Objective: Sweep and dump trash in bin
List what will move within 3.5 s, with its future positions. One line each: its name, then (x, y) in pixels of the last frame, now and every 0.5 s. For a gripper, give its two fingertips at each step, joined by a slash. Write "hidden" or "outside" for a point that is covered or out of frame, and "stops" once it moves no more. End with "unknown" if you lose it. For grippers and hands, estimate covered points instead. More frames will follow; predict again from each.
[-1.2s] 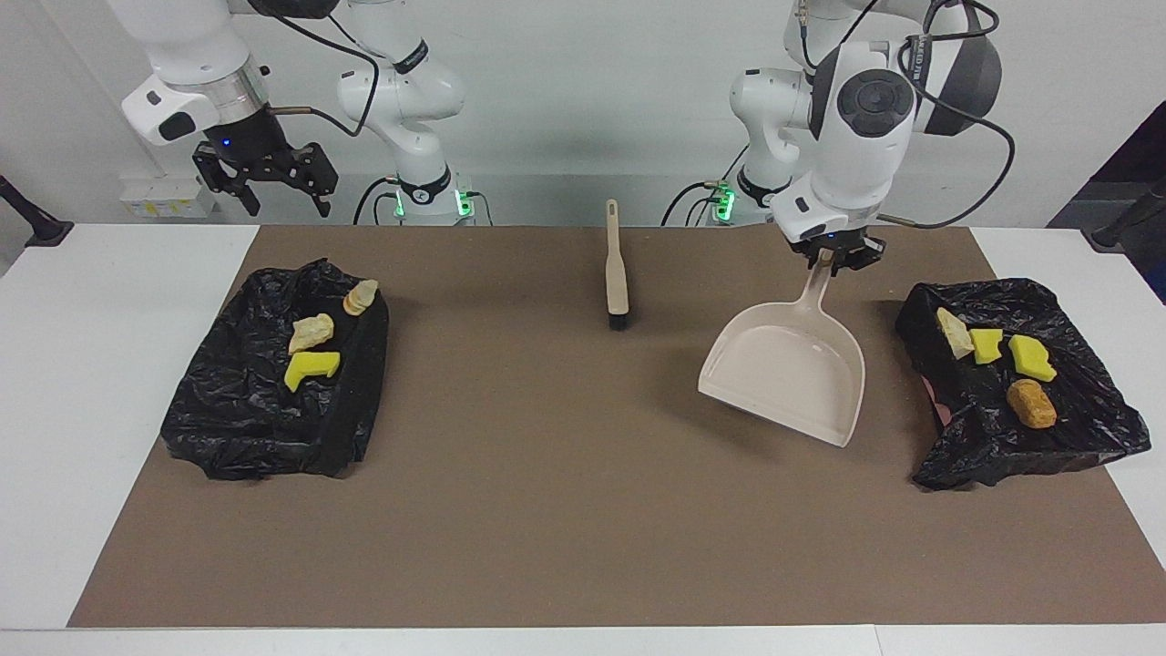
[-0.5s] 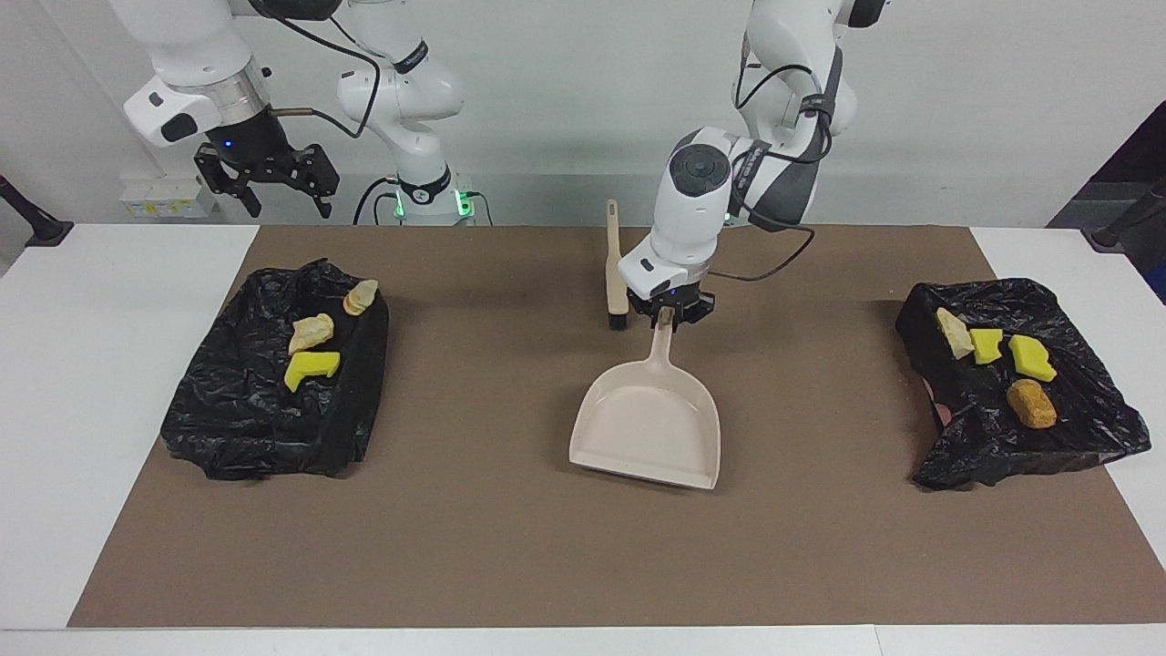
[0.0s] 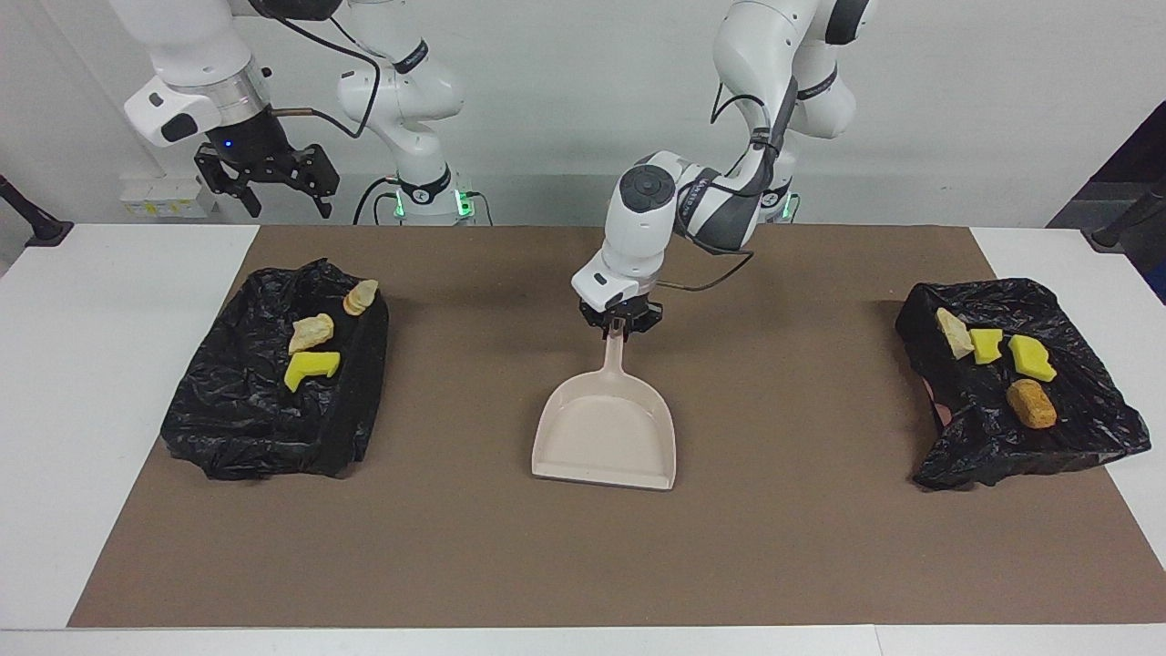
robot's left gripper: (607, 338)/(624, 340) (602, 340)/(641, 343) (670, 362)/(723, 362) (766, 341)/(823, 343) (849, 327)/(908, 330) (902, 285)/(963, 286) (895, 250)/(956, 252) (892, 245)/(953, 251)

